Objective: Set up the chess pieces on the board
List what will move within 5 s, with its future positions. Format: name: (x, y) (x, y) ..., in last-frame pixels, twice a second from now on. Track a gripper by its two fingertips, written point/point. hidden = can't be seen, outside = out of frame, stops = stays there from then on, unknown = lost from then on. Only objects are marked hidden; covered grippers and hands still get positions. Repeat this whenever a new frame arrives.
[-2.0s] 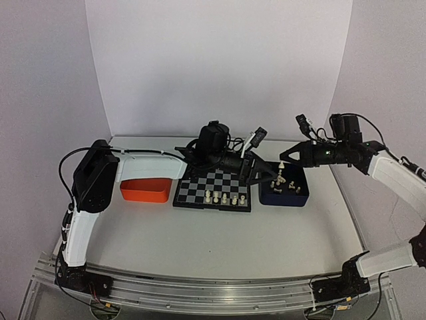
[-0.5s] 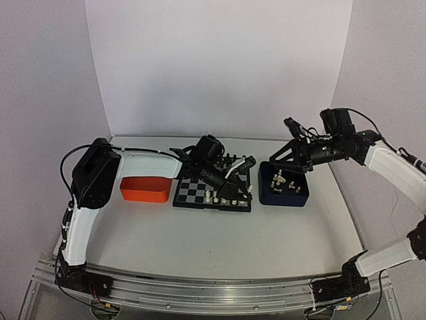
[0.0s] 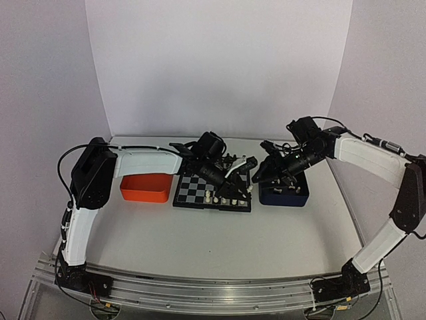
white chess bishop: (250, 189) (250, 187) (251, 187) (251, 186) (246, 180) (230, 183) (207, 190) (199, 194) stops
robot's left gripper: (250, 197)/(250, 198) (251, 195)/(251, 196) (253, 192)/(253, 193) (250, 185)/(252, 199) (206, 165)/(218, 176) (146, 149)/(170, 145) (140, 157)/(165, 151) (140, 156)/(164, 150) (140, 156)/(164, 150) (142, 160)/(166, 155) (141, 160)/(166, 155)
robot's right gripper: (253, 180)/(260, 186) (250, 181)/(256, 184) (249, 182)/(253, 184) (251, 183)/(252, 184) (255, 177)/(256, 177) (213, 180)/(214, 179) (199, 188)/(200, 187) (198, 193)/(199, 192) stops

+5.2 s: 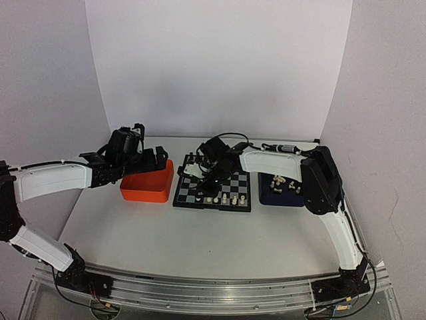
robot's left gripper: (142, 160)/(166, 156) (143, 160)/(168, 156) (143, 160)/(168, 156) (144, 159)/(169, 156) (146, 155)/(171, 153) (145, 134)/(169, 130) (137, 123)/(156, 115) (139, 121)/(157, 113) (142, 123)/(159, 116) stops
robot's right gripper: (197, 196)/(199, 192) (197, 197)/(199, 192) (198, 196)/(199, 192) (196, 196)/(199, 188) (192, 189)/(200, 174) (227, 140)/(244, 130) (274, 146)/(292, 148) (280, 167)/(294, 163) (284, 171)/(293, 168) (285, 176)/(290, 174) (284, 182)/(289, 180)

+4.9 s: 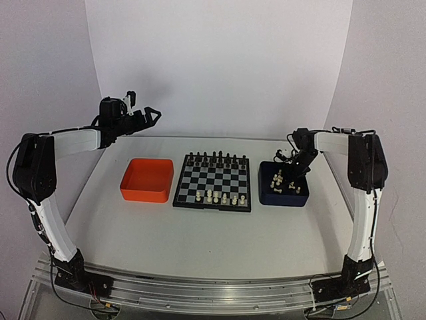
white chess knight: (282, 179) (282, 179) (282, 179) (281, 179) (281, 179) (280, 179) (280, 180) (280, 180) (274, 162) (268, 142) (259, 128)
robot's left gripper: (143, 121)/(160, 115) (144, 122)/(160, 115) (144, 122)/(160, 115) (145, 123)/(161, 116) (145, 123)/(161, 116) (146, 124)/(162, 117) (147, 124)/(162, 117) (147, 128)/(163, 121) (152, 128)/(168, 122) (173, 125)/(188, 121) (223, 133)/(233, 130)
robot's right gripper: (284, 182)/(289, 180) (285, 182)/(289, 180) (283, 178)/(288, 176) (282, 179)/(286, 177) (280, 178)/(285, 176) (278, 178)/(283, 176) (277, 178)/(281, 176) (279, 177)/(280, 176) (285, 175)/(287, 174) (285, 141)/(287, 141) (250, 118)/(251, 119)

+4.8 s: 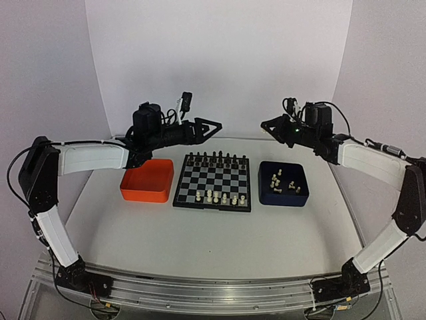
white chess knight: (264, 129) (249, 126) (240, 127) (238, 128) (236, 129) hidden hidden (197, 156) (186, 183) (187, 191) (188, 194)
robot's left gripper: (208, 128)/(220, 126) (230, 135)/(236, 129) (235, 134)/(238, 129) (236, 133)/(237, 130) (235, 132)/(235, 131) (233, 136)/(233, 136) (220, 144)/(221, 143) (197, 162)/(198, 161) (180, 192)/(182, 192) (182, 193)/(184, 193) (185, 197)/(186, 197)
robot's right gripper: (262, 125)/(264, 126) (243, 118)/(243, 120) (240, 123)/(240, 125) (236, 125)/(237, 127) (235, 124)/(235, 126) (230, 125)/(233, 135) (230, 130)/(239, 146) (231, 125)/(244, 137) (255, 150)/(271, 159) stops

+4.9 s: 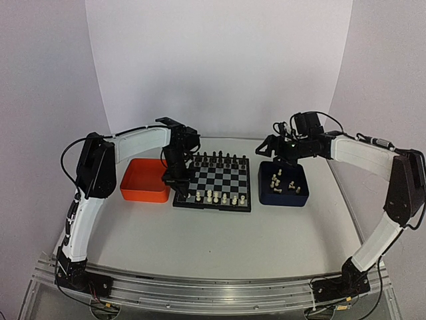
robot's left gripper: (184, 197)/(186, 197) (185, 200)/(187, 200) (186, 201)/(187, 201) (187, 200)/(189, 200) (187, 199)/(191, 199) (181, 191)/(192, 192) (153, 133)/(182, 130) (140, 136)/(167, 131) (139, 134)/(164, 128) (138, 120)/(161, 113) (142, 123)/(164, 117)
robot's right gripper: (257, 151)/(273, 161) (259, 154)/(276, 163) (259, 154)/(276, 163) (259, 154)/(276, 163) (260, 154)/(276, 163) (260, 154)/(277, 163) (266, 147)/(285, 154) (281, 155)/(304, 160) (285, 164)/(309, 168) (278, 166)/(299, 171) (275, 169)/(295, 172)

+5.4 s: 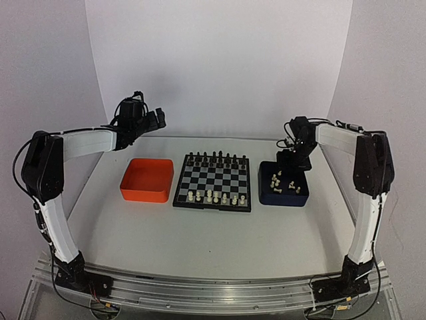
robot's right gripper: (278, 170)/(296, 171) (280, 171)/(295, 171) (280, 172)/(296, 172) (282, 174)/(297, 176) (285, 175)/(298, 177) (286, 177)/(296, 181) (285, 180)/(294, 184) (282, 185)/(292, 187) (273, 179)/(283, 181) (271, 186)/(280, 187) (273, 188)/(282, 188)

